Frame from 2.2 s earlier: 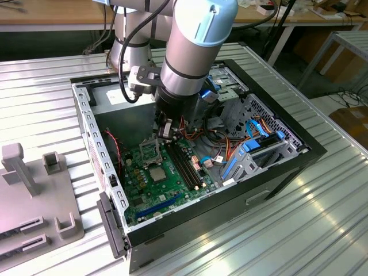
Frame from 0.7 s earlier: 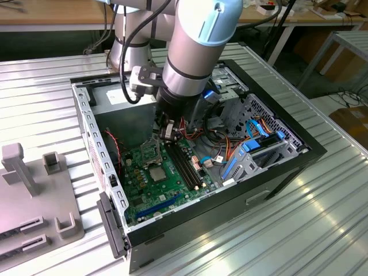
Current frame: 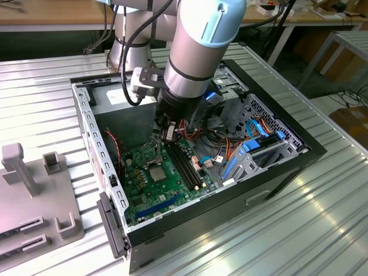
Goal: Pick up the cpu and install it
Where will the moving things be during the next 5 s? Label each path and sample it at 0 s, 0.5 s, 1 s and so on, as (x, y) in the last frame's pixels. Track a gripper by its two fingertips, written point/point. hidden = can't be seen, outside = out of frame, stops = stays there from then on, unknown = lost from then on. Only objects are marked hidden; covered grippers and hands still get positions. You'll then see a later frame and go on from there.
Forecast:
metal CPU socket load plate: (151, 154) (152, 155) (152, 156) (152, 156) (152, 157) (153, 160) (154, 162) (157, 171) stops
metal CPU socket lever: (160, 151) (161, 151) (161, 152) (162, 153) (162, 154) (163, 156) (164, 157) (165, 159) stops
gripper: (165, 138)/(164, 138) (165, 140)/(165, 140) (166, 141)/(166, 141) (167, 142)/(167, 142) (167, 144)/(167, 144) (168, 146)/(168, 146) (169, 148)/(169, 148) (172, 150)/(172, 150) stops

